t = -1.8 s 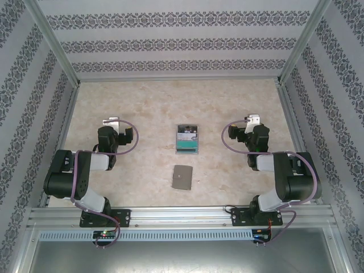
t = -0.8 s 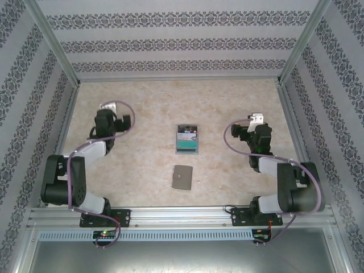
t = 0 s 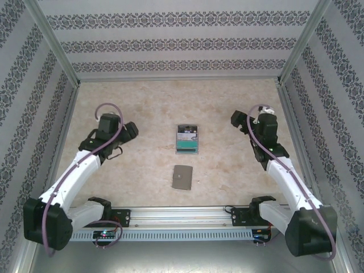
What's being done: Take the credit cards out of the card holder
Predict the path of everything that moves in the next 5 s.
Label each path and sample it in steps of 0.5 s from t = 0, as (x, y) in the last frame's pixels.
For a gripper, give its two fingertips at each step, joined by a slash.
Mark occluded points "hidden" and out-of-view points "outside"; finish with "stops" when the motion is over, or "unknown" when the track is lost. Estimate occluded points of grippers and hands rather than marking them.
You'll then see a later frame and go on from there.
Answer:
grey-brown card holder wallet: (183, 177) (183, 177) (183, 177) (183, 177) (183, 177) (181, 175) (178, 173) (176, 170) (175, 169) (179, 169) (183, 168)
robot's left gripper: (117, 136)/(133, 129) (149, 166)/(163, 165) (173, 172)/(181, 174) (177, 174)/(184, 176) (179, 175)/(179, 175) (172, 171)/(172, 171) (173, 163)/(173, 163) (168, 161)/(168, 161) (168, 159)/(168, 159) (165, 158)/(165, 158) (158, 165)/(158, 165)
robot's right gripper: (237, 113)/(254, 121) (224, 129)/(241, 136) (218, 141)/(237, 146) (220, 142)/(240, 147) (219, 143)/(239, 147) (201, 147)/(220, 148) (191, 153)/(203, 152) (181, 160)/(192, 161) (177, 162)/(188, 163) (183, 163)/(189, 164) (193, 164)/(193, 164)

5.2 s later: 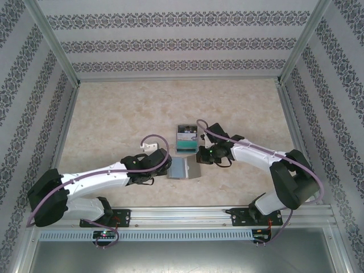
robot's left gripper: (160, 165)/(160, 165) (163, 156)/(174, 155) (170, 165)/(178, 164) (171, 167)/(178, 167) (170, 168)/(177, 167) (173, 168)/(181, 168) (177, 164)/(186, 163) (174, 163)/(185, 163) (168, 162)/(174, 161) (167, 167)/(171, 167) (168, 169)/(172, 169)
robot's right gripper: (198, 160)/(198, 160) (200, 160)/(200, 160) (199, 160)/(200, 160) (199, 161)/(199, 161) (199, 161)/(199, 161) (199, 161)/(200, 161) (199, 161)/(200, 161) (200, 160)/(202, 161) (199, 153)/(206, 154) (190, 161)/(194, 162) (187, 164)/(190, 165)

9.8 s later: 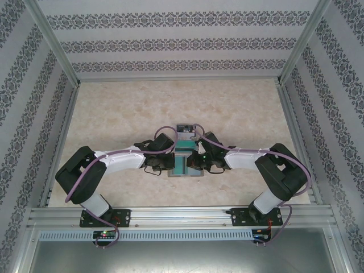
teal card with black stripe: (180, 165) (183, 165) (182, 165) (189, 165) (194, 163) (191, 155) (187, 147) (185, 142) (185, 144) stops
robot's left gripper: (172, 166)/(172, 166) (172, 166)/(172, 166) (172, 166)/(172, 166) (172, 166)/(172, 166) (172, 166)/(172, 166) (164, 162)/(172, 162) (148, 149)/(168, 147) (132, 149)/(153, 146) (130, 152)/(150, 148) (129, 152)/(150, 148) (135, 155)/(154, 152)
robot's right gripper: (187, 165)/(187, 165) (188, 165)/(190, 166) (187, 164)/(188, 165) (193, 163)/(194, 164) (201, 163)/(201, 163) (201, 148)/(201, 148) (194, 138)/(194, 138) (188, 137)/(188, 137) (187, 142)/(187, 142) (186, 141)/(187, 136) (192, 131)/(195, 129)

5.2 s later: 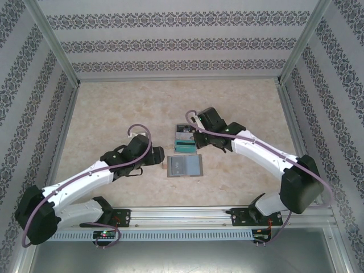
robot's left gripper: (143, 155)/(160, 153) (159, 161)/(171, 159) (168, 164)/(179, 163) (171, 166)/(181, 165) (173, 166)/(183, 166) (178, 165)/(190, 166) (188, 160)/(198, 161) (186, 161)/(194, 162) (172, 165)/(175, 165) (170, 168)/(172, 168) (170, 168)/(172, 168)
robot's right gripper: (197, 137)/(198, 137) (204, 161)/(204, 161) (200, 165)/(200, 165) (200, 165)/(200, 165) (200, 165)/(200, 165) (200, 165)/(200, 165) (204, 162)/(205, 162) (203, 161)/(205, 162) (184, 163)/(186, 163) (182, 165)/(184, 165) (182, 165)/(182, 166)

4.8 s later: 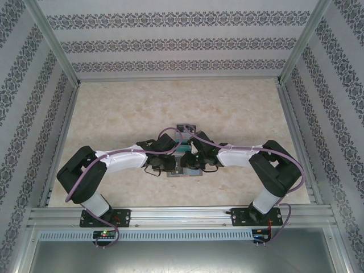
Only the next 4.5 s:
black VIP card: (177, 165) (178, 165) (182, 164) (183, 164) (189, 163) (194, 155) (190, 139) (187, 126) stops
robot's left gripper: (170, 168)/(172, 168) (170, 168)/(172, 168) (171, 168)/(172, 168) (171, 168)/(171, 168) (171, 168)/(171, 168) (170, 167)/(172, 167) (160, 152)/(177, 153) (144, 150)/(164, 149) (141, 152)/(161, 151) (141, 153)/(161, 152)
robot's right gripper: (181, 165)/(183, 166) (184, 164)/(184, 164) (188, 163)/(191, 164) (187, 164)/(187, 164) (195, 161)/(195, 162) (203, 153)/(203, 153) (198, 133)/(198, 133) (189, 125)/(189, 125) (189, 130)/(189, 129) (191, 122)/(193, 118)

